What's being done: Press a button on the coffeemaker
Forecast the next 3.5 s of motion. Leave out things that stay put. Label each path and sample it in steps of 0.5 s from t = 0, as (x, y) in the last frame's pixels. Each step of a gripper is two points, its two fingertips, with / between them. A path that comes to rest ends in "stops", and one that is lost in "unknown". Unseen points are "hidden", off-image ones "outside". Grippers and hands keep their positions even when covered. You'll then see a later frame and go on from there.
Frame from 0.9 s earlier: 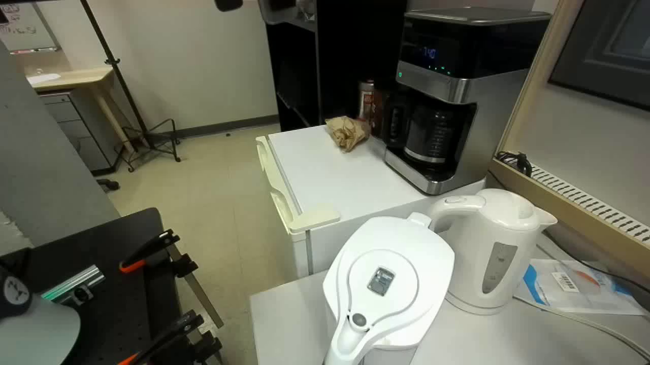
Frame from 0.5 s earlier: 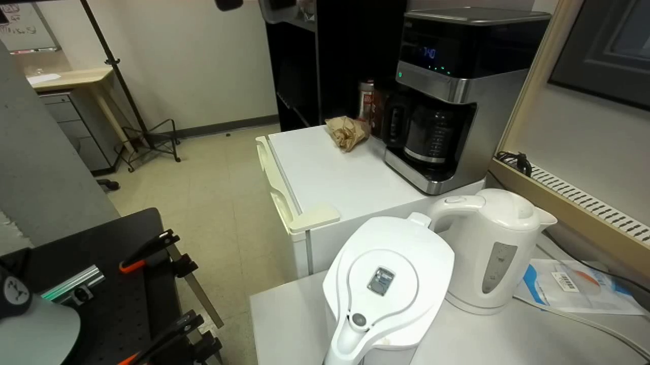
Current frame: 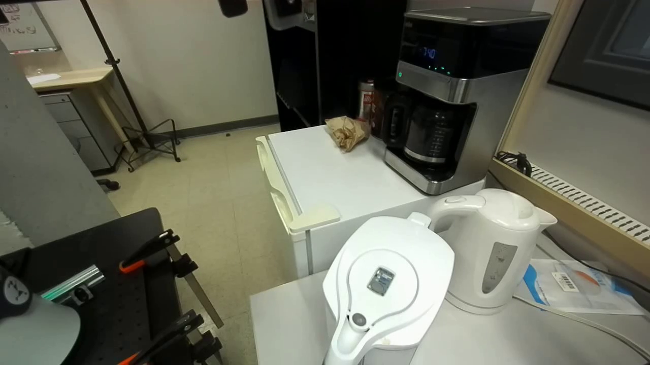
robot gripper: (235, 14)/(287, 26) (287, 53)/(349, 53) (344, 77)/(373, 72) (386, 85)/(398, 80) (418, 82)/(426, 79) (432, 84)/(438, 81) (425, 89)/(431, 86) (418, 94)/(424, 90)

